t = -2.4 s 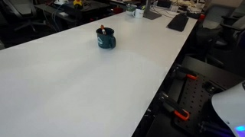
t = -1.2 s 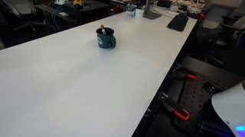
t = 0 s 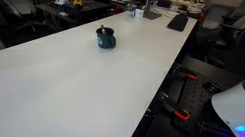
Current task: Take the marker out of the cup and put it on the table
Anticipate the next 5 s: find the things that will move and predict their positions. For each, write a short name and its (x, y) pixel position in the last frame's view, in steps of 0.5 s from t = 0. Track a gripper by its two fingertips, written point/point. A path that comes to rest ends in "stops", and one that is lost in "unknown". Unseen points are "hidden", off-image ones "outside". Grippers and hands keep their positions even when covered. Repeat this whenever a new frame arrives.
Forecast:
gripper: outside outside outside outside (121, 8)/(107, 10) (113, 13)/(100, 17) (111, 13)/(99, 17) (108, 20)/(96, 24) (108, 20)/(95, 23) (109, 26)/(96, 27) (110, 27)/(97, 29)

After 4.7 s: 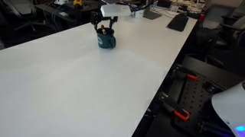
brown and white marker: (105, 34) (105, 34) (105, 35) (104, 35) (104, 35) (103, 31) (99, 18) (102, 4) (118, 6) (126, 19) (126, 32)
gripper: (110, 27)/(96, 29) (110, 28)/(98, 29) (108, 28)/(101, 28) (105, 28)/(101, 29) (104, 28)/(101, 29) (102, 23)/(99, 24) (99, 11)/(96, 12) outside outside (128, 18)/(125, 19) (125, 28)/(123, 29)

